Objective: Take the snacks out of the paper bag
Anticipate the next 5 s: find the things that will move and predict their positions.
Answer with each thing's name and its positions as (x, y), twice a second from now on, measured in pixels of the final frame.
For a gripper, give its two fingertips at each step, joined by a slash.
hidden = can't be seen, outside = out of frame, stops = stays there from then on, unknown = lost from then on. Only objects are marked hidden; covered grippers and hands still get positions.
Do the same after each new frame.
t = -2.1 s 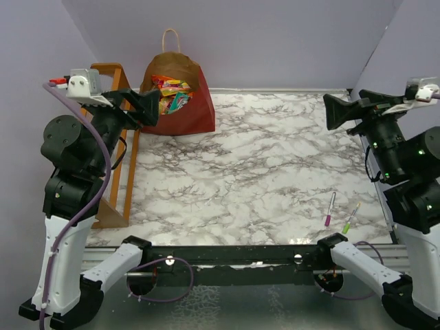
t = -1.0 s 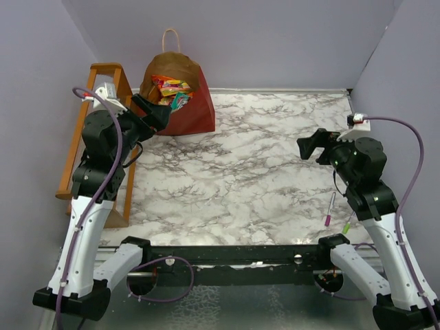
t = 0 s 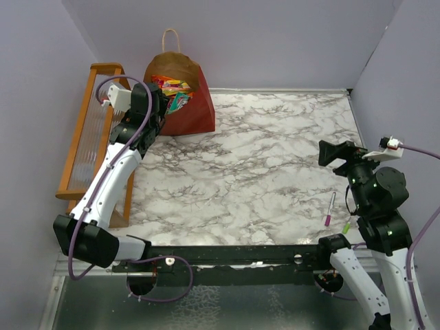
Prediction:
red paper bag: (179, 97) (179, 97) (179, 100) (185, 126) (187, 139) (187, 146) (187, 147) (197, 150) (208, 157) (215, 160) (219, 160)
orange and yellow candy packet: (171, 85) (171, 85) (170, 90) (180, 113) (185, 125) (186, 131) (186, 133) (200, 138) (219, 149) (228, 159) (228, 159)
teal candy packet: (179, 102) (179, 102) (186, 109) (184, 141) (180, 157) (178, 162) (178, 164) (184, 164) (191, 164) (195, 163) (199, 163)
gold snack bag: hidden hidden (168, 108) (164, 139) (160, 152) (159, 157) (158, 157) (168, 151) (187, 144) (201, 139) (206, 139)
robot's left gripper: (158, 105)/(162, 95) (167, 100)/(167, 100) (189, 121)/(189, 121) (175, 160)/(175, 160) (148, 176)/(148, 176) (148, 172)/(148, 172) (152, 167)/(157, 165) (161, 155)/(161, 155) (170, 128)/(170, 128) (184, 121)/(184, 121) (192, 123)/(192, 123)
robot's right gripper: (323, 140)/(348, 147) (325, 142)/(350, 149) (322, 143)/(347, 150) (297, 143)/(320, 142) (244, 137)/(257, 133) (206, 96)/(218, 94) (197, 89)/(200, 89) (217, 102)/(217, 102) (244, 135)/(245, 135) (256, 146)/(264, 143) (266, 117)/(291, 110)

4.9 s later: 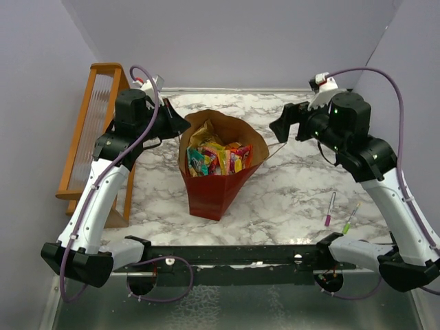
red paper bag: (219, 159) (223, 161) (220, 161) (215, 162) (215, 163) (211, 164) (210, 161) (209, 159) (210, 162) stops
orange and yellow candy packet: (229, 159) (222, 157) (219, 153) (211, 153) (212, 155) (209, 152) (211, 150) (211, 149) (210, 150) (210, 152) (219, 149)
teal candy packet: (197, 163) (204, 162) (203, 162) (196, 163) (200, 165) (194, 157) (192, 151) (191, 151) (192, 154) (196, 157) (195, 157)
orange candy packet with white back: (245, 157) (250, 164) (247, 171) hidden (244, 170) (236, 174) (224, 184) (220, 184) (222, 186) stops
red snack packet: hidden (235, 162) (231, 165) (219, 166) (227, 169) (223, 165) (217, 169) (214, 169) (216, 170) stops
gold snack bag: (205, 139) (208, 139) (207, 139) (204, 138) (203, 140) (200, 138) (210, 138) (212, 138) (213, 141) (214, 146) (214, 150)
robot's left gripper: (191, 123)/(191, 123) (194, 121)/(194, 121) (194, 122)/(194, 122) (196, 132)/(196, 132) (197, 132)/(197, 132) (188, 106)/(188, 106) (204, 98)/(204, 98) (209, 107)/(209, 107) (207, 112)/(207, 112) (204, 117)/(204, 117) (198, 118)/(198, 118)
robot's right gripper: (270, 125)/(296, 118) (220, 142)/(245, 135) (235, 159)/(256, 155) (219, 168)/(236, 165) (220, 158)/(221, 158) (220, 139)/(221, 139) (222, 158)/(226, 157) (215, 163)/(231, 164) (204, 157)/(215, 161) (209, 158)/(212, 158) (221, 151)/(222, 151)

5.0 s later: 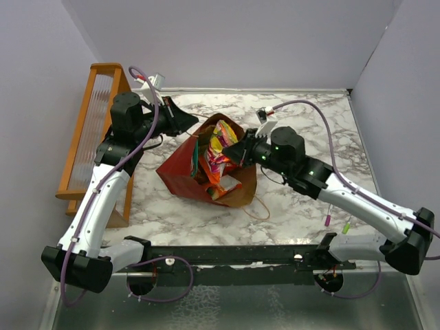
orange and yellow candy packet: (219, 149) (283, 128) (303, 129) (292, 109) (282, 104) (285, 107) stops
teal candy packet: (195, 157) (195, 157) (195, 157) (195, 160) (196, 162) (197, 164) (197, 164) (197, 166) (197, 166) stops
robot's left gripper: (197, 118)/(197, 118) (196, 117)/(196, 117) (196, 118)/(196, 118) (197, 118)/(197, 118) (198, 119)/(198, 119) (198, 123)/(198, 123) (197, 123)/(197, 123) (198, 126)/(198, 126) stops
robot's right gripper: (223, 151)/(223, 151) (285, 132)/(286, 132) (302, 127)/(303, 127) (294, 109)/(295, 109) (289, 109)/(290, 111) (297, 112)/(307, 122) (278, 156)/(290, 160) (249, 172)/(257, 167) (208, 176)/(220, 175) (194, 163)/(206, 164) (197, 166)/(200, 166)

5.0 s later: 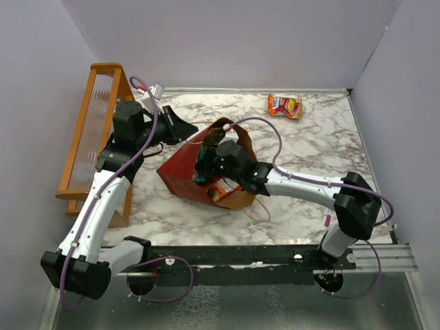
teal candy packet: (200, 164) (220, 151) (265, 142) (290, 111) (274, 120) (276, 134) (286, 135) stops
gold snack bag: (216, 155) (216, 156) (216, 157) (216, 157) (216, 157) (216, 157) (216, 157) (216, 159) (216, 160) (216, 161) (214, 164)
robot's left gripper: (197, 127)/(197, 127) (197, 128)/(197, 128) (196, 129)/(196, 129) (196, 129)/(196, 129) (196, 130)/(196, 130) (196, 130)/(196, 130) (196, 130)/(196, 130) (197, 137)/(197, 137) (197, 136)/(197, 136) (200, 139)/(200, 139) (200, 145)/(200, 145)
robot's right gripper: (196, 166)/(200, 166) (216, 151)/(216, 151) (270, 141)/(271, 141) (288, 104)/(289, 104) (273, 114)/(274, 114) (286, 132)/(287, 132) (297, 137)/(299, 138) (303, 124)/(319, 132) (274, 151)/(290, 150) (246, 187)/(255, 176) (222, 199)/(231, 184)

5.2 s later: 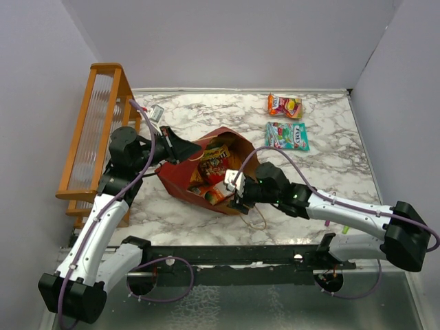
orange candy packet with white back: (214, 192) (210, 195) (208, 196) (209, 194) (217, 183) (242, 163) (276, 125) (291, 109) (286, 120) (289, 123) (292, 130)
robot's right gripper: (227, 205)/(230, 188) (227, 209)/(222, 195) (220, 200)/(216, 192) (219, 193)/(218, 190) (229, 189)/(229, 186) (256, 167)/(258, 163) (276, 129)/(279, 126) (291, 114)/(293, 114) (291, 120)/(292, 122) (296, 127)/(296, 129) (302, 130)/(311, 140)

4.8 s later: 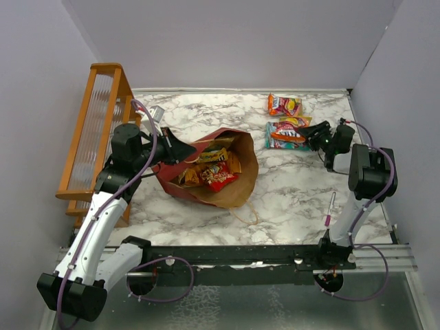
red snack packet: (218, 176) (219, 177) (219, 177) (219, 177) (219, 177) (219, 178) (218, 178) (218, 175) (220, 164) (267, 142) (305, 96)
robot's right gripper: (298, 130)/(300, 135) (313, 118)/(328, 128) (281, 157)/(295, 163) (266, 136)/(279, 134) (221, 190)/(227, 169) (219, 183)/(220, 162) (218, 184)/(217, 172) (217, 177)/(217, 175) (223, 167)/(223, 165) (264, 147)/(265, 146) (308, 107)/(309, 107)

